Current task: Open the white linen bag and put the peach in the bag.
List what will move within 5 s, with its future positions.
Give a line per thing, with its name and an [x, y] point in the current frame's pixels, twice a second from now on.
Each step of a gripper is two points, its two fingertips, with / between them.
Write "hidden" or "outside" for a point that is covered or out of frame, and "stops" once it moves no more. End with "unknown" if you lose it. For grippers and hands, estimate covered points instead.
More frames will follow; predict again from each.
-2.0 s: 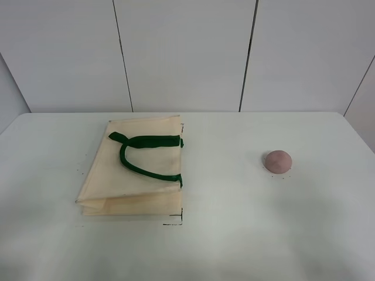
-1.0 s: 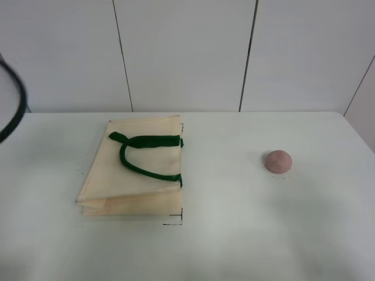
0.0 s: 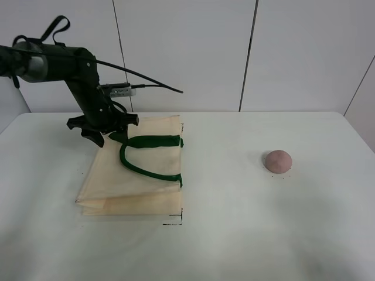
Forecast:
linen bag with green handles: [136, 166] [136, 166] [136, 166] [136, 166] [135, 167] [133, 165] [132, 154] [136, 146] stops
left gripper: [101, 147]/[125, 144] [118, 160]/[141, 158] [117, 160]/[139, 160] [116, 163]/[138, 163] [122, 163]/[128, 163] [119, 117]/[122, 116] [116, 63]/[120, 63] [114, 42]/[118, 41] stops
right gripper: outside outside outside outside outside outside outside [327, 148]/[373, 150] [289, 140]/[330, 139] [269, 159]/[303, 157] [261, 160]/[292, 156]

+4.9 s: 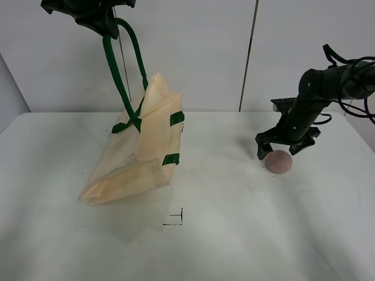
pink peach: [278, 162] [279, 162] [274, 147] [241, 102] [181, 110] [157, 122] [145, 138] [138, 148] stops
left gripper: [114, 40]/[117, 39] [114, 40]/[117, 39] [113, 40]/[117, 39] [111, 34]/[114, 34] stops
right gripper: [260, 160]/[292, 155] [268, 164]/[289, 157] [269, 150]/[281, 143] [238, 104]/[248, 96] [177, 111]/[187, 103] [145, 125]/[162, 117] [177, 121]/[205, 115] [237, 113]/[273, 112] [268, 111]/[305, 112] [297, 128]/[340, 128] [348, 211]/[374, 212]

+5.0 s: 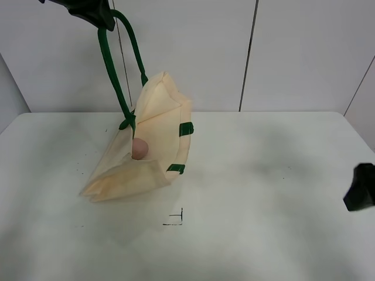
linen bag with green handles: [143, 143] [143, 143] [145, 149] [147, 156] [148, 161] stops
left gripper: [110, 32]/[113, 31] [112, 33]/[115, 32] [119, 66]/[122, 65] [126, 99]/[130, 98] [122, 125]/[132, 125] [83, 131]/[111, 132] [46, 149]/[78, 148] [36, 172]/[70, 171] outside outside outside

